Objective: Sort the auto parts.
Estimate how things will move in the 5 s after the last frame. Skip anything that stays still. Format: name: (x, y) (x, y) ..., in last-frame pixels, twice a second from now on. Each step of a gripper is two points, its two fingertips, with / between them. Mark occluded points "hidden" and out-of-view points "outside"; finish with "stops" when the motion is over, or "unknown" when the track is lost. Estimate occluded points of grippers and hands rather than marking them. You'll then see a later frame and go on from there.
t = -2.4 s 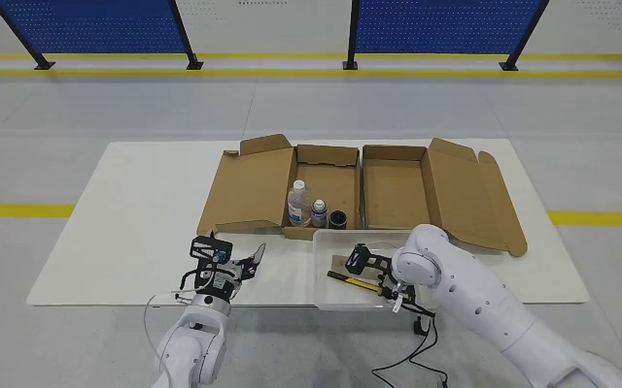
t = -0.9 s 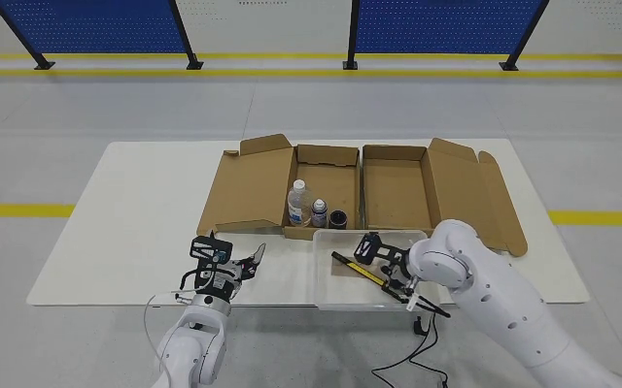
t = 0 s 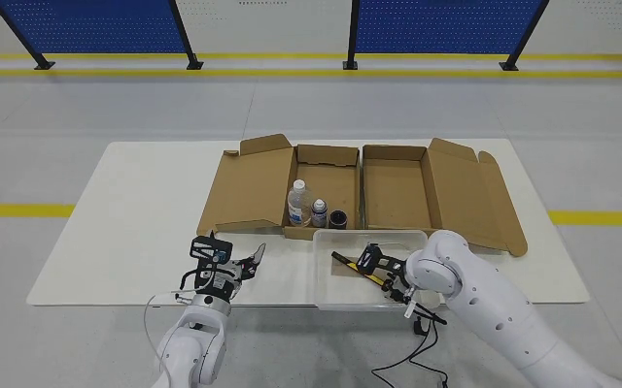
hammer with yellow and black handle: (370, 276) (369, 276) (368, 275) (363, 265) (369, 254) (397, 214) (431, 184) (445, 174) (427, 178) (420, 181) (412, 201)
right gripper: (382, 289)/(387, 281) (380, 288)/(385, 281) (378, 286)/(382, 280) (375, 280)/(379, 275) (380, 271)/(384, 267) (402, 238)/(408, 235) (431, 212)/(437, 210) (441, 201)/(448, 199) (425, 202)/(431, 200) (417, 203)/(424, 201) (414, 210)/(425, 198)

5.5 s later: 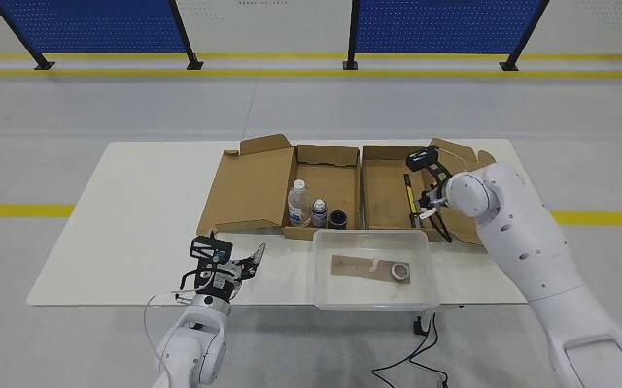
right gripper: (413, 209)/(427, 191) (408, 247)/(423, 231) (400, 266)/(411, 249) (392, 277)/(403, 262) (390, 278)/(402, 265) (396, 278)/(405, 267) (401, 279)/(409, 269) (402, 279)/(410, 269) (399, 279)/(408, 268) (397, 278)/(407, 267) (388, 283)/(403, 267)

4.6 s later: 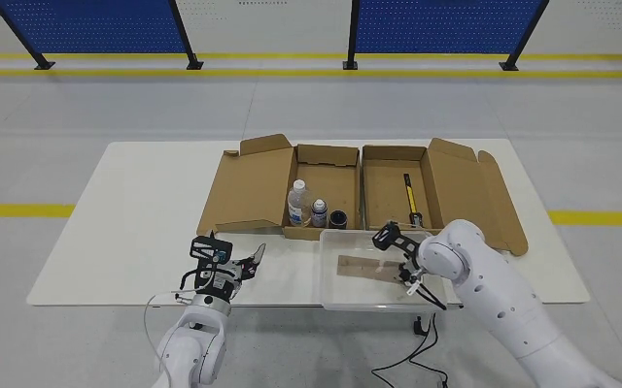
white tape roll: (408, 276) hidden hidden hidden (408, 281) (412, 282) (414, 283) (413, 284) (407, 285) (399, 283) (400, 288)
right gripper: (397, 278)/(407, 267) (386, 284)/(402, 267) (376, 290)/(397, 267) (384, 287)/(401, 267) (404, 280)/(413, 268) (409, 281)/(417, 271) (410, 281)/(417, 273) (406, 281)/(414, 275) (398, 281)/(406, 276) (389, 279)/(398, 273) (391, 283)/(398, 278)

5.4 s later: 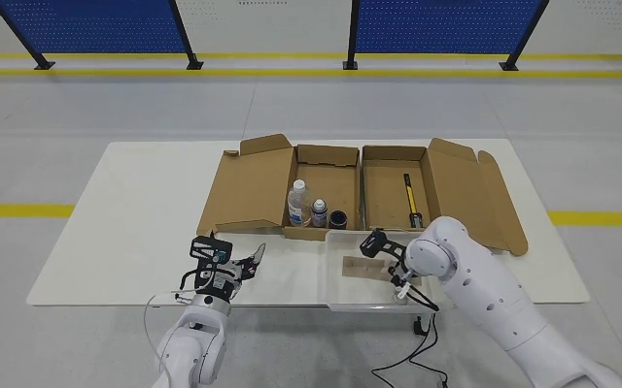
white tape roll: (400, 295) (402, 296) (404, 296) (404, 297) (405, 297) (403, 295) (392, 285) (388, 258) (396, 240) (420, 209) (413, 213)
right gripper: (394, 288)/(401, 284) (395, 290)/(402, 286) (396, 292)/(403, 287) (397, 294)/(404, 289) (399, 295)/(405, 290) (398, 294)/(404, 289) (389, 283)/(395, 279) (388, 260)/(392, 253) (397, 242)/(401, 235) (421, 213)/(425, 206) (413, 215)/(418, 209)

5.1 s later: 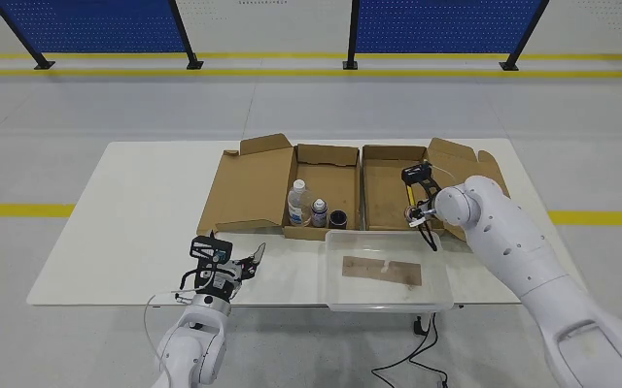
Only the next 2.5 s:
right gripper: (411, 215)/(417, 210) (393, 208)/(419, 203) (397, 195)/(426, 190) (423, 224)/(459, 226) (426, 241)/(468, 244) (426, 241)/(468, 244)

